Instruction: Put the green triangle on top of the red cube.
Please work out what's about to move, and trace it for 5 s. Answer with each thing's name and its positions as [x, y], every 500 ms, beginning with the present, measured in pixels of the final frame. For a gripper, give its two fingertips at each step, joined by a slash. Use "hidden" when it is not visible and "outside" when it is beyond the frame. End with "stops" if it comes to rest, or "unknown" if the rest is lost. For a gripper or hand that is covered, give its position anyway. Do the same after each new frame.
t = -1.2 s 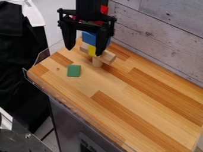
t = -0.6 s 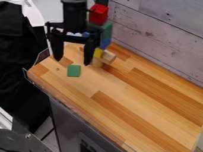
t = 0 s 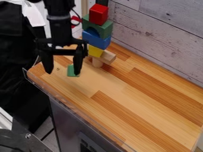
green triangle block: [74, 71] [74, 71] [74, 71] [74, 71] [74, 71] [74, 71] [73, 70] [71, 69] [66, 68] [58, 57] [63, 34]
black robot gripper: [49, 74]/[76, 76] [56, 78]/[82, 79] [59, 82]/[84, 82] [59, 81]/[84, 82] [62, 78]/[85, 78] [60, 77]/[82, 76] [60, 75]/[80, 74] [62, 72]/[78, 70] [58, 69]/[74, 68] [49, 57]/[67, 57] [54, 32]/[74, 34]

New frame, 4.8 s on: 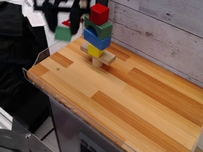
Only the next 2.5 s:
green triangle block: [63, 34] hidden hidden [91, 4] [94, 3] [97, 2]
black robot gripper: [54, 32]/[74, 34] outside outside [82, 2]/[101, 4] [85, 1]/[104, 3] [88, 0]/[106, 3]

